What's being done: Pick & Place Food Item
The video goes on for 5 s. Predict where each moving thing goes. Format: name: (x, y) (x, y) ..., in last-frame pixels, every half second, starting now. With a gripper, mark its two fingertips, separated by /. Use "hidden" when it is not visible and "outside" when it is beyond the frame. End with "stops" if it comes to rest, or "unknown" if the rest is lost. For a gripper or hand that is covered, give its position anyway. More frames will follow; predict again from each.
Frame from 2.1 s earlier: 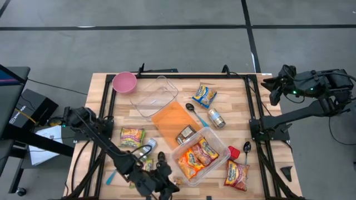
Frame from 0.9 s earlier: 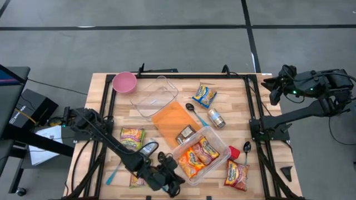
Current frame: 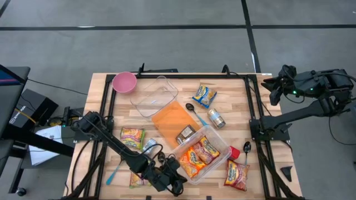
robot's left gripper: (188, 180)/(188, 180) (186, 185)/(186, 185) outside (143, 187)/(143, 187) (114, 154)/(114, 154) (114, 157)/(114, 157) (117, 163)/(118, 164) (117, 160)/(120, 161) (119, 161)/(121, 162) (120, 160)/(122, 162) (123, 163)/(123, 164)

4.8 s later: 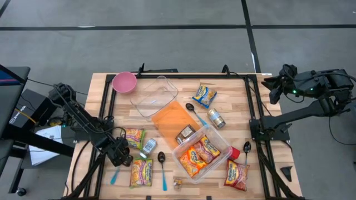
spoon with blue handle: (119, 167) (126, 171) (132, 165) (143, 141) (156, 105) (169, 89) (162, 88) (160, 92) (158, 96) (157, 99) (158, 101)
robot's left gripper: (121, 161)/(122, 161) (128, 165)/(128, 165) (132, 163)/(132, 163) (147, 130)/(147, 130) (158, 99)/(158, 99) (170, 87)/(170, 87) (164, 84)/(164, 84) (157, 92)/(157, 92) (158, 96)/(158, 96) stops
robot's right gripper: (261, 82)/(263, 79) (261, 82)/(263, 79) (261, 82)/(263, 79) (263, 77)/(266, 75) (260, 75)/(263, 74) (255, 76)/(258, 75) stops

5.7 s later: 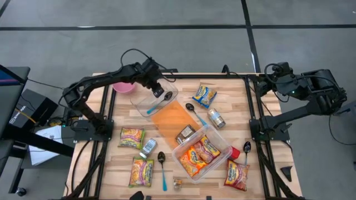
green ramen packet: (132, 138) (132, 138) (132, 138) (132, 138) (132, 138) (132, 138) (132, 138) (132, 139) (132, 139) (143, 129) (154, 118)
robot's left gripper: (160, 87)/(162, 88) (161, 82)/(162, 84) (162, 86)/(163, 88) (147, 122)/(147, 124) (133, 137)/(133, 140) (130, 134)/(131, 138) (129, 133)/(130, 140) (129, 135)/(130, 139) (130, 141)/(130, 141) (134, 139)/(134, 139) (149, 131)/(149, 131)

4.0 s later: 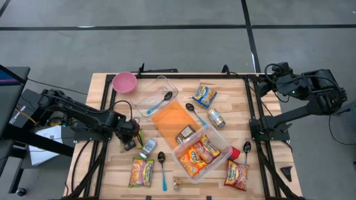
green ramen packet: (132, 139) (143, 129) (154, 118) (166, 103) (175, 89) (176, 86) (175, 87) (175, 88) (177, 87) (181, 87) (189, 97)
robot's left gripper: (130, 141)/(130, 141) (134, 139)/(134, 139) (149, 131)/(149, 131) (166, 103)/(166, 103) (175, 91)/(175, 91) (175, 89)/(175, 89) (176, 90)/(176, 90) (175, 90)/(175, 90) (175, 91)/(175, 91) (177, 99)/(177, 99) (170, 108)/(168, 109)
robot's right gripper: (255, 77)/(258, 75) (254, 78)/(257, 76) (253, 79)/(256, 77) (239, 81)/(242, 78) (205, 87)/(209, 82) (182, 95)/(186, 88) (181, 93)/(185, 86) (182, 90)/(185, 86) (184, 88)/(184, 88) (184, 88)/(184, 88) (196, 92)/(196, 92)

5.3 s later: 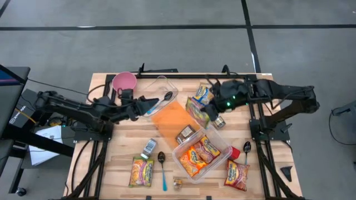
green ramen packet: (197, 112) (205, 136) (207, 152) (206, 152) (205, 152) (205, 153) (206, 153) (206, 151) (206, 149) (208, 148) (210, 149)
robot's left gripper: (159, 100)/(158, 101) (153, 96)/(152, 98) (154, 100)/(153, 102) (154, 103)/(152, 105) (154, 103)/(152, 105) (154, 103)/(152, 105) (154, 103)/(152, 105) (154, 102)/(152, 104) (154, 98)/(153, 100) stops
robot's right gripper: (201, 111)/(201, 111) (208, 132)/(208, 132) (204, 149)/(204, 149) (204, 147)/(204, 147) (205, 148)/(205, 148) (200, 154)/(200, 154) (208, 152)/(208, 152) (208, 153)/(208, 153) (212, 149)/(213, 148) (213, 144)/(216, 142) (213, 144)/(213, 144)

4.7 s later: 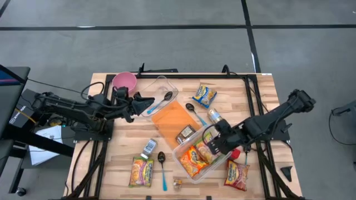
robot's left gripper: (155, 99)/(154, 101) (156, 97)/(156, 99) (156, 97)/(155, 99) (156, 97)/(156, 99) (156, 97)/(155, 99) (154, 91)/(154, 93) stops
robot's right gripper: (214, 142)/(216, 140) (212, 146)/(212, 146) (211, 151)/(211, 151) (211, 145)/(211, 145) (219, 126)/(219, 126) (236, 125)/(239, 122) (237, 151)/(242, 142) (240, 159)/(244, 149) (236, 158)/(241, 148) (233, 156)/(238, 144) (232, 156)/(237, 145)

